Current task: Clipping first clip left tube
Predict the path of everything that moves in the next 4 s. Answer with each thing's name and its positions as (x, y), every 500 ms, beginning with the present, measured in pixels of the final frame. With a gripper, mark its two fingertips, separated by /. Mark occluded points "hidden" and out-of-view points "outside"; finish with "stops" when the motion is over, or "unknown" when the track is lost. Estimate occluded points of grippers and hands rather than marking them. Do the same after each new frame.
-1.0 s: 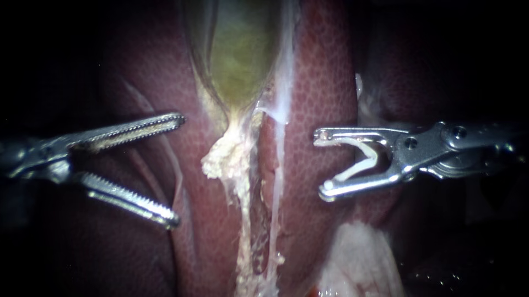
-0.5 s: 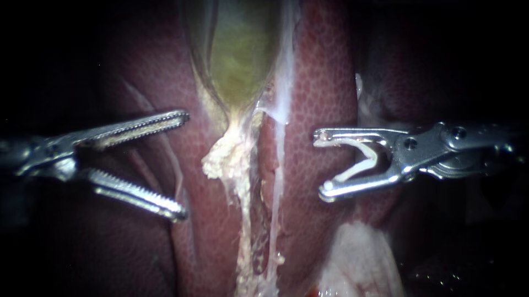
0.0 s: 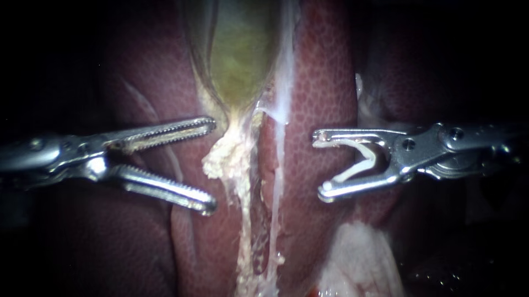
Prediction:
cream-colored tissue tube: (242, 196) (242, 196) (242, 195) (231, 192) (219, 189) (219, 189) (218, 188) stops
white surgical clip: (349, 161) (349, 162) (348, 162) (342, 165) (317, 179) (267, 213) (247, 231) (234, 244) (222, 257)
left gripper: (214, 124)/(214, 206) (231, 129)/(236, 186) (235, 151)/(236, 158) (219, 145)/(220, 151) (204, 139)/(206, 144) (204, 139)/(206, 144) (204, 137)/(206, 143) stops
right gripper: (313, 135)/(319, 196) (313, 136)/(319, 196) (312, 136)/(318, 197) (306, 140)/(312, 200) (283, 153)/(288, 212) (238, 191)/(242, 241) (218, 210)/(222, 258) (205, 225)/(209, 271) (192, 239)/(197, 285)

